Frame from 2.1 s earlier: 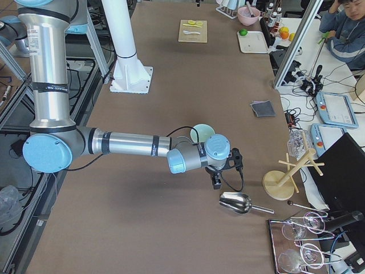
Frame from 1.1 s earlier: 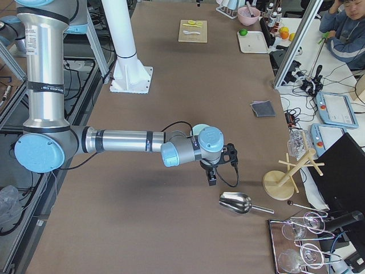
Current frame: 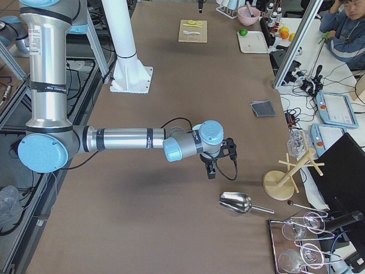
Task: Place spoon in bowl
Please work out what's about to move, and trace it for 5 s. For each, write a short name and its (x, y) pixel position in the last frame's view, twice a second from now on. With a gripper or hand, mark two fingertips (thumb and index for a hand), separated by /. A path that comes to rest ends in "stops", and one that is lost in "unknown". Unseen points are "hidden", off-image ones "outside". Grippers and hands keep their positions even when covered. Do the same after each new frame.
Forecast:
light green bowl: (202, 135) (202, 135) (202, 135) (203, 133) (203, 130) (204, 128) (203, 102) (197, 87) (191, 81) (186, 77) (184, 75)
white spoon: (192, 33) (192, 33) (192, 33) (192, 33) (192, 33) (192, 33) (192, 33) (192, 33) (194, 36) (197, 41) hidden
robot's left gripper: (201, 8)/(200, 12) (199, 15)/(198, 20) (198, 20)/(197, 24) (197, 22)/(196, 26) (195, 24)/(194, 29) (192, 27)/(191, 32) (193, 30)/(192, 34) (193, 32)/(192, 35) (193, 33)/(193, 34) (199, 38)/(199, 38) (200, 51)/(200, 51)
robot's right gripper: (206, 157)/(209, 175) (205, 143)/(207, 159) (204, 134)/(205, 149) (202, 135)/(203, 148) (202, 140)/(202, 145) (204, 131)/(204, 132) (202, 107)/(202, 108) (193, 92)/(193, 93) (186, 85)/(186, 86) (182, 81)/(182, 82) (184, 79)/(183, 83)

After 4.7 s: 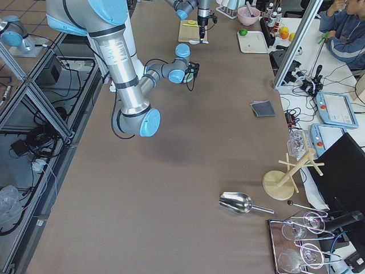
white spoon: (198, 42) hidden hidden hidden (188, 75) stops
hand on the left: (344, 6)/(346, 2) (344, 5)/(345, 2) (343, 4)/(345, 1) (344, 4)/(346, 1) (346, 5)/(347, 2) (341, 4)/(343, 1) (334, 13)/(334, 12) (327, 27)/(324, 29) (322, 36)/(318, 41) stops
robot's left gripper: (200, 41)/(200, 42) (199, 55)/(200, 56) (197, 65)/(198, 67) (195, 54)/(198, 58) (201, 35)/(201, 40) (205, 16)/(202, 21) (206, 5)/(202, 9) (200, 1)/(196, 5) outside/(197, 3) stops
robot's right gripper: (182, 81)/(182, 82) (187, 77)/(185, 84) (193, 83)/(190, 96) (197, 92)/(195, 106) (199, 112)/(199, 127) (203, 143)/(206, 160) (206, 159)/(209, 177) (206, 162)/(209, 180) (204, 162)/(207, 181) (205, 163)/(206, 181) (208, 161)/(209, 180)

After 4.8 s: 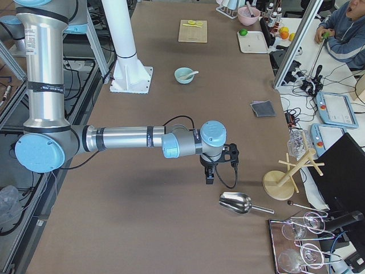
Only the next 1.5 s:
robot's right gripper: (207, 161)/(208, 180) (209, 163)/(210, 182) (208, 165)/(209, 185) (209, 169)/(210, 189)

